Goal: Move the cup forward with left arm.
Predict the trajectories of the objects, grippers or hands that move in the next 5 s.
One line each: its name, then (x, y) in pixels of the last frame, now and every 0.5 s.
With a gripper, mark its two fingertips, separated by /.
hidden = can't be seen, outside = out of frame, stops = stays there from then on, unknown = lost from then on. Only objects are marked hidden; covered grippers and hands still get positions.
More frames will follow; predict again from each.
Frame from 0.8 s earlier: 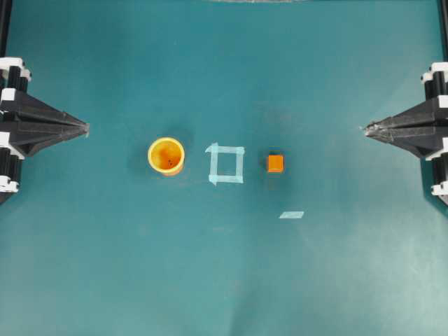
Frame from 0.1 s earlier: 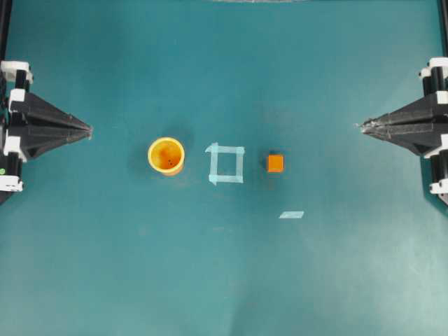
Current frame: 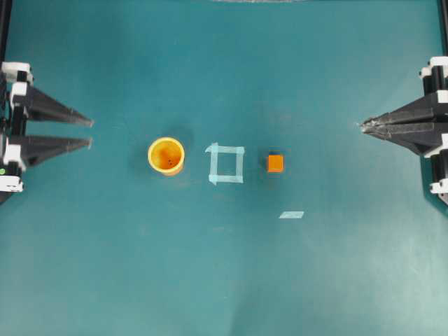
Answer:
orange plastic cup: (166, 156) (166, 156) (166, 156) (166, 156) (166, 156) (166, 157) (169, 163) (171, 168) (170, 203) (166, 242) (154, 292)
robot's left gripper: (95, 114)/(92, 149) (106, 115)/(102, 165) (130, 126)/(129, 175) (137, 128)/(136, 175) (156, 132)/(156, 177) (169, 133)/(170, 178) (176, 135)/(176, 175) (178, 152)/(176, 188) (180, 179)/(174, 216) (179, 224)/(166, 262) (170, 277)/(150, 314)
robot's right gripper: (372, 134)/(371, 116) (373, 133)/(371, 114) (374, 130)/(373, 112) (375, 129)/(373, 110) (375, 128)/(374, 109) (377, 126)/(375, 107) (377, 126)/(376, 107) (376, 127)/(374, 108) stops

